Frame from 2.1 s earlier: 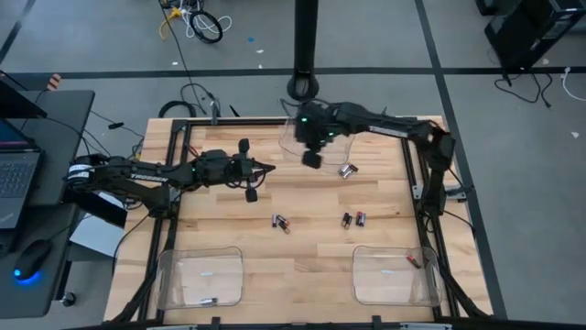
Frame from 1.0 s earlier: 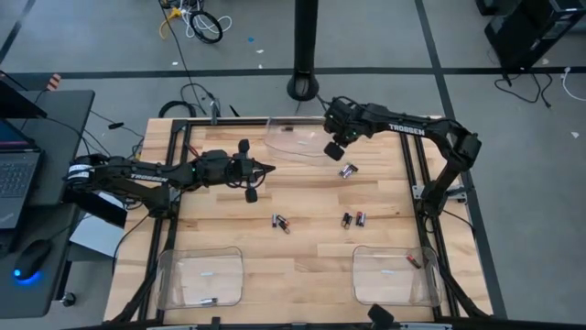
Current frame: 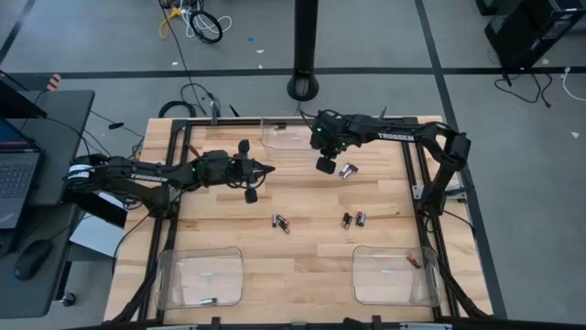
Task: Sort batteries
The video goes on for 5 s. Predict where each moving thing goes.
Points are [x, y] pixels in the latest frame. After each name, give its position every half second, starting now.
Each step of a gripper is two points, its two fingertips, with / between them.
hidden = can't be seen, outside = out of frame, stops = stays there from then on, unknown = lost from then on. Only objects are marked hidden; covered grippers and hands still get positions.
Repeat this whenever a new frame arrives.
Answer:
robot's right gripper: [322, 153]/[322, 152] [319, 152]/[319, 152] [328, 170]/[328, 170] [344, 179]/[345, 179] [343, 185]/[344, 181] [345, 184]/[346, 176] [347, 180]/[347, 171] [349, 183]/[348, 176] [359, 185]/[361, 179] [368, 194]/[372, 186] [363, 186]/[364, 183]

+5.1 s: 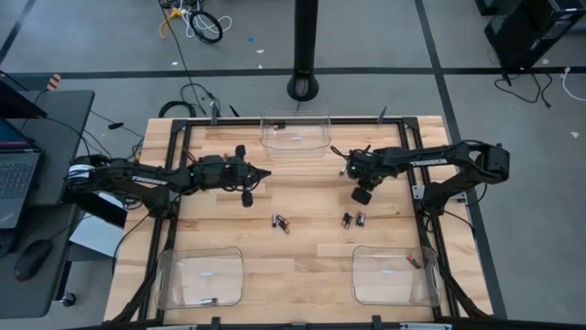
robot's left gripper: [271, 172]/[271, 173] [271, 173]/[271, 173] [271, 173]/[271, 173] [271, 173]/[271, 173] [271, 172]/[271, 173] [272, 169]/[272, 170] [278, 174]/[278, 176] [291, 169]/[291, 181] [290, 167]/[290, 180] [297, 168]/[297, 182] [305, 173]/[304, 186]
robot's right gripper: [362, 184]/[362, 183] [369, 186]/[371, 181] [371, 177]/[378, 169] [373, 179]/[377, 173] [368, 180]/[370, 177] [343, 176]/[344, 174] [307, 168]/[307, 164] [300, 170]/[300, 166] stops

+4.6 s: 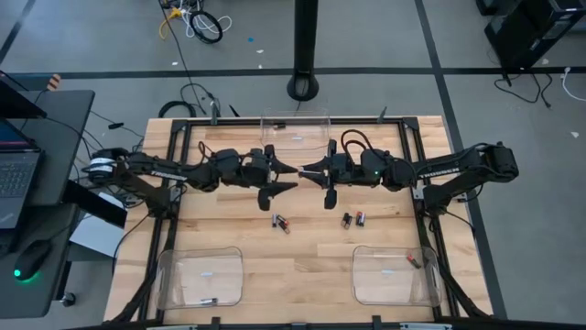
silver battery: [302, 171] [302, 172] [302, 173] [302, 174] [303, 177] [297, 184] hidden hidden hidden hidden hidden
robot's left gripper: [298, 170]/[297, 184] [306, 173]/[305, 186] [306, 175]/[305, 182] [306, 176]/[305, 180] [306, 177]/[305, 181] [298, 185]/[298, 188] [250, 212]/[250, 216] [222, 239]/[222, 242] [219, 254]/[219, 258] [214, 280]/[214, 283] [202, 270]/[203, 273]
robot's right gripper: [299, 172]/[300, 168] [299, 172]/[300, 169] [299, 173]/[300, 169] [299, 173]/[300, 169] [305, 168]/[306, 157] [316, 163]/[317, 158] [311, 167]/[311, 166] [312, 168]/[312, 167] [312, 166]/[312, 166] [313, 162]/[313, 162] [314, 158]/[314, 158]

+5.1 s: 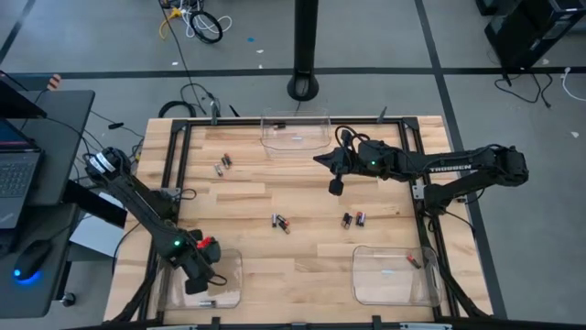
silver battery: [208, 303] hidden hidden hidden hidden hidden hidden hidden hidden hidden [211, 254]
robot's left gripper: [203, 265]/[203, 268] [203, 263]/[203, 266] [204, 263]/[204, 267] [210, 267]/[210, 271] [212, 265]/[212, 268] [208, 282]/[208, 286] [210, 281]/[209, 285] [209, 279]/[209, 283] [204, 276]/[203, 285] [218, 256]/[218, 259] [246, 225]/[246, 225]

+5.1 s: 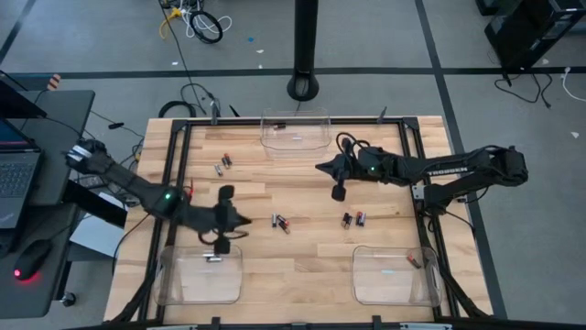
robot's left gripper: [253, 220]/[253, 220] [267, 193]/[267, 193] [275, 188]/[275, 188] [278, 185]/[278, 185] [279, 185]/[279, 185] [279, 183]/[279, 184] [278, 184]/[278, 184] [269, 185]/[269, 185] stops
robot's right gripper: [316, 167]/[316, 167] [315, 175]/[315, 174] [312, 178]/[312, 176] [313, 175]/[313, 174] [314, 168]/[314, 168] [314, 172]/[314, 171] [310, 183]/[310, 183] [308, 184]/[308, 183] [308, 184]/[308, 184] [307, 189]/[308, 189] [305, 192]/[305, 191]

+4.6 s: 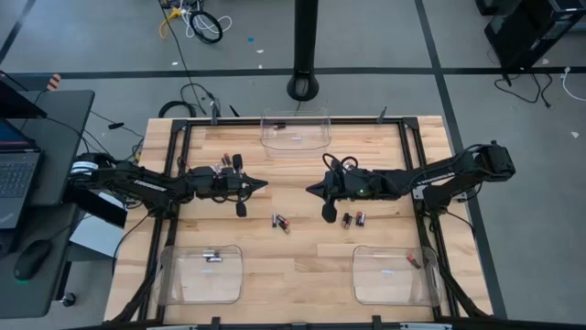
robot's right gripper: [306, 190]/[306, 189] [305, 194]/[306, 193] [306, 193]/[306, 192] [302, 199]/[303, 198] [303, 197]/[303, 196] [301, 198]/[301, 197] [298, 197]/[298, 196] [298, 199]/[299, 194] [297, 202]/[299, 194] [282, 212]/[285, 205] [278, 219]/[279, 212]

